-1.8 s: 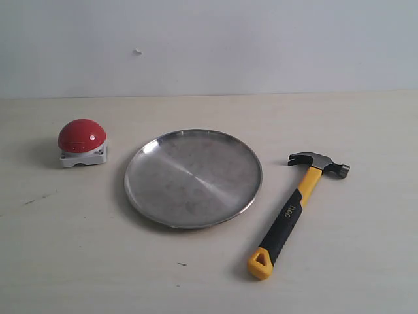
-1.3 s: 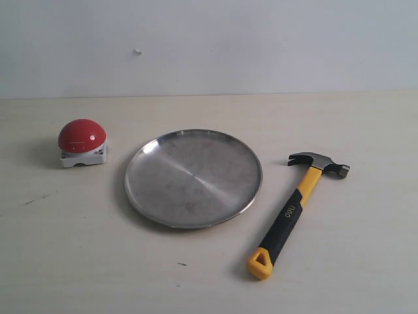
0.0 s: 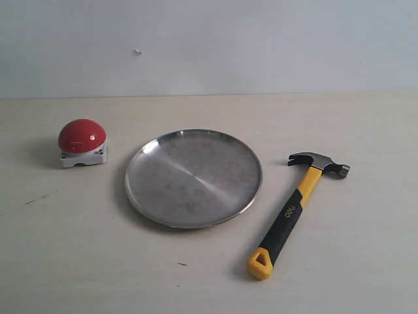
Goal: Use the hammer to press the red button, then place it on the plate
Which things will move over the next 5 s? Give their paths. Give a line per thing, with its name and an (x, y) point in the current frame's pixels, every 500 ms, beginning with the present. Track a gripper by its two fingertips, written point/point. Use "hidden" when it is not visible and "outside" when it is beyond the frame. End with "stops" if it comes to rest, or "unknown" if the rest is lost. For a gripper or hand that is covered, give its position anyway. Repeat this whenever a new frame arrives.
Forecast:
robot's right gripper: outside (399, 168)/(400, 168) (336, 204)/(336, 204) (333, 191)/(333, 191) (307, 166)/(307, 167) (287, 171)/(317, 181) (293, 173)/(328, 186) (291, 181)/(323, 193) (295, 183)/(319, 192) (297, 185)/(314, 191) (296, 182)/(313, 187)

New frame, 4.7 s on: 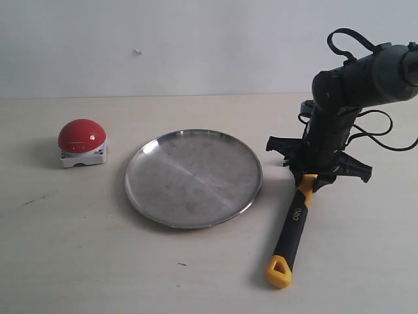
yellow and black claw hammer: (299, 211) (299, 209) (304, 189) (330, 125) (327, 81) (316, 79) (305, 77) (299, 75) stops
robot's left gripper: outside outside outside outside outside outside outside outside (143, 162)/(143, 162) (195, 145)/(233, 148) (244, 133)/(281, 145)
robot's right gripper: (297, 184)/(313, 190) (295, 181)/(312, 187) (297, 163)/(314, 168) (327, 79)/(347, 83) (314, 28)/(334, 31) (289, 22)/(307, 24) (289, 22)/(307, 24) (289, 22)/(307, 23) (289, 24)/(307, 24) stops

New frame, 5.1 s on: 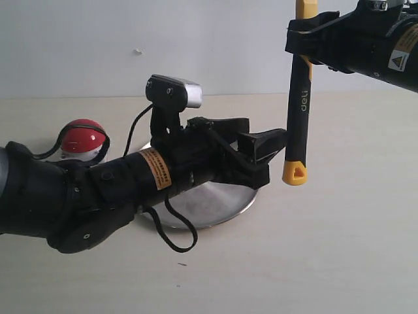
yellow and black claw hammer: (301, 78) (301, 78) (301, 78) (301, 79) (300, 82) (282, 89) (196, 79) (114, 75) (63, 84) (38, 85) (32, 87)
robot's left gripper: (250, 128)/(287, 140) (281, 115)/(318, 124) (298, 116)/(335, 125) (316, 126)/(331, 130) (314, 131)/(328, 134) (282, 137)/(295, 139) (215, 109)/(228, 109) (100, 102)/(115, 103) (54, 132)/(70, 137) (14, 128)/(32, 132) (7, 140)/(25, 144)
robot's right gripper: (289, 26)/(308, 26) (289, 26)/(308, 26) (289, 26)/(308, 26) (289, 27)/(308, 27) (290, 31)/(308, 31) (281, 16)/(311, 15) (278, 9)/(316, 6) (281, 1)/outside (280, 7)/(316, 2) (330, 18)/(330, 18) (372, 59)/(372, 58)

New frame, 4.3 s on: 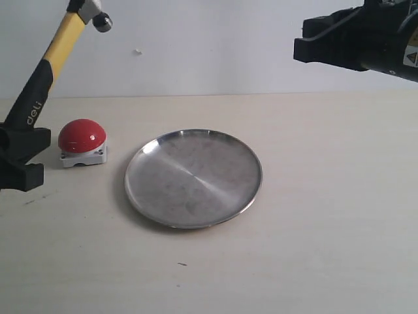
yellow and black claw hammer: (41, 84) (34, 86) (28, 88) (22, 90) (23, 107) (29, 125) (38, 150) (31, 139) hidden (11, 102) (52, 146)
robot's left gripper: (29, 128)/(47, 134) (7, 132)/(25, 137) (7, 139)/(25, 144) (8, 138)/(26, 142) (26, 162)/(42, 165) (20, 171)/(36, 171) (32, 188)/(47, 188) (27, 176)/(43, 176) outside (16, 166)/(33, 166) (43, 188)/(57, 187)
robot's right gripper: (305, 28)/(311, 27) (359, 20)/(359, 20) (413, 130)/(413, 130) (417, 137)/outside stops

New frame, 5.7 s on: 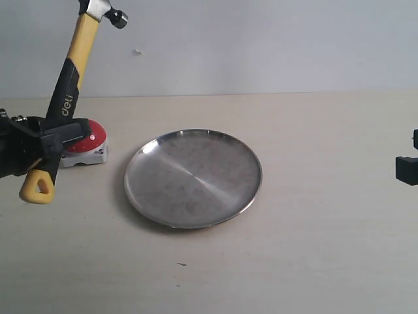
yellow and black claw hammer: (71, 81) (130, 104) (188, 132) (188, 150) (186, 153) (189, 154) (194, 157) (196, 159) (197, 167) (197, 171) (197, 171)
robot's left gripper: (79, 126)/(90, 125) (164, 141)/(174, 141) (191, 169)/(201, 166) (194, 183)/(204, 178) (188, 184)/(198, 179) (187, 182)/(198, 179) (194, 182)/(205, 180) (193, 186)/(205, 184) (189, 184)/(210, 181) (169, 144)/(191, 142) (133, 120)/(133, 120)

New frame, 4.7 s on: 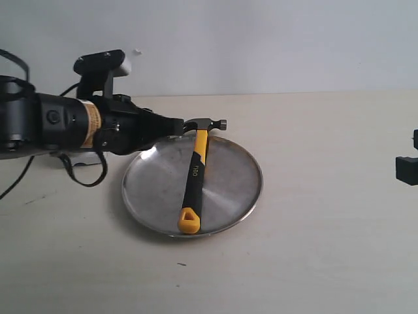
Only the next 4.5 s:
robot's left gripper: (165, 133)/(169, 132) (100, 105)/(101, 105) outside outside outside stops

